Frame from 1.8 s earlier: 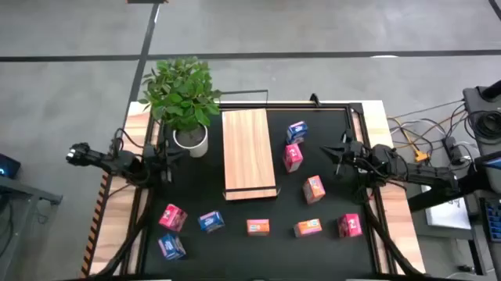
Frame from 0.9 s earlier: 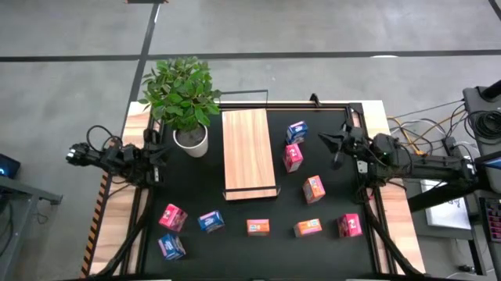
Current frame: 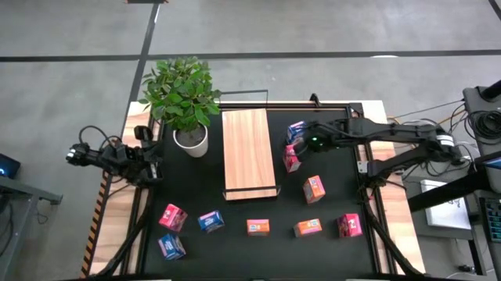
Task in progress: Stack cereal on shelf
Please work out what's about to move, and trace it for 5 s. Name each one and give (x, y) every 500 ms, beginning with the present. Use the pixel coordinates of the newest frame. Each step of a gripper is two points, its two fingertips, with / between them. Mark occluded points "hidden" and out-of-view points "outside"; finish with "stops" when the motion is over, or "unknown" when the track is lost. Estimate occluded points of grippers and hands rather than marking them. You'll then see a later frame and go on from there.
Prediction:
pink cereal box: (292, 158) (292, 158) (292, 158) (293, 157) (293, 156) (292, 156) (284, 150) (265, 132) (258, 124) (254, 120) (253, 117)
right gripper: (295, 155)/(290, 144) (296, 163)/(289, 149) (297, 166)/(289, 151) (296, 162)/(289, 152) (296, 160)/(290, 152) (294, 159)/(289, 152) (286, 152)/(281, 145) (268, 132)/(262, 127) (261, 124)/(255, 119) (257, 118)/(250, 114) (258, 116)/(250, 111)

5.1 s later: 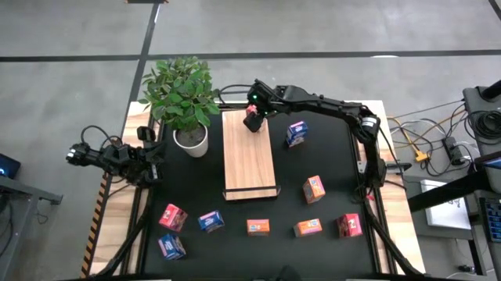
right gripper: (258, 116)/(250, 111) (265, 114)/(252, 106) (275, 108)/(262, 95) (270, 114)/(261, 105) (263, 120)/(259, 107) (262, 118)/(260, 107) (255, 119)/(254, 109) (259, 118)/(256, 107) (266, 112)/(260, 104) (255, 114)/(252, 109) (257, 111)/(254, 107)

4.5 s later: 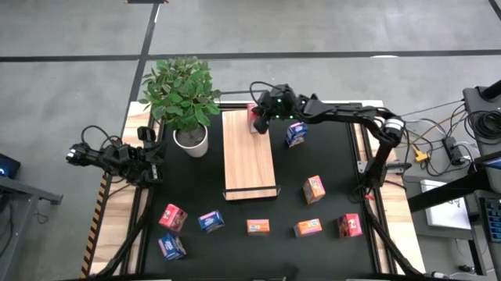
pink cereal box: (254, 118) (253, 117) (252, 115) (251, 115) (250, 115) (245, 115) (243, 116) (243, 116) (242, 117) stops
right gripper: (255, 114)/(252, 109) (257, 111)/(254, 107) (260, 109)/(257, 105) (260, 108)/(257, 104) (256, 113)/(255, 106) (252, 119)/(252, 110) (250, 122)/(251, 111) (249, 117)/(250, 110) (247, 118)/(248, 111) (245, 118)/(246, 111) (251, 116)/(252, 109)

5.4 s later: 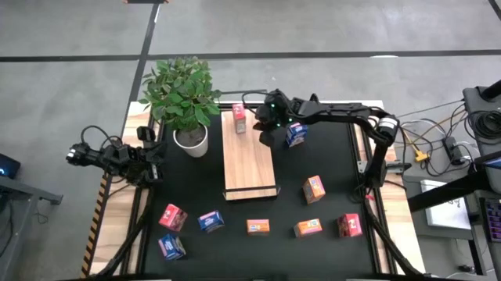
pink cereal box: (239, 118) (237, 117) (236, 117) (236, 115) (237, 115) (236, 115) (233, 115) stops
right gripper: (253, 127)/(254, 116) (247, 125)/(249, 113) (242, 123)/(245, 110) (242, 120)/(245, 109) (248, 118)/(250, 110) (243, 118)/(245, 109) (239, 119)/(242, 110) (238, 117)/(240, 109) (236, 114)/(238, 107) (239, 108)/(240, 102) (239, 97)/(240, 93)

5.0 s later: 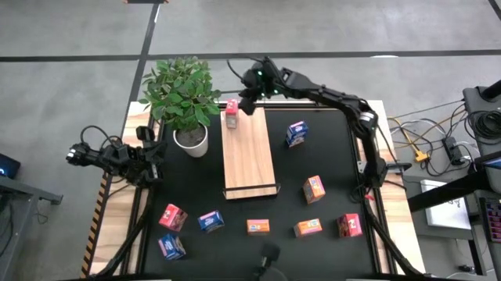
right gripper: (239, 97)/(240, 93) (238, 103)/(235, 98) (235, 107)/(231, 101) (235, 106)/(230, 100) (236, 105)/(231, 100) (236, 106)/(232, 101) (236, 107)/(233, 102) (235, 110)/(232, 105) (234, 114)/(231, 108) stops

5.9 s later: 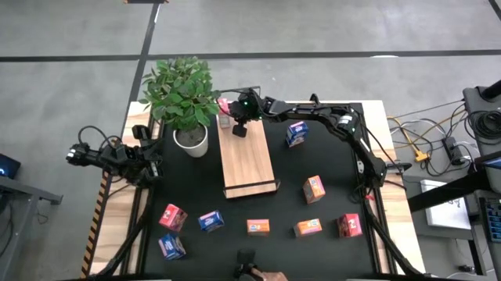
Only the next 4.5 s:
right gripper: (230, 115)/(229, 106) (231, 112)/(230, 105) (255, 118)/(252, 111) (285, 126)/(279, 118) (303, 131)/(295, 122) (303, 131)/(294, 121) (302, 131)/(292, 120) (302, 132)/(292, 120) stops

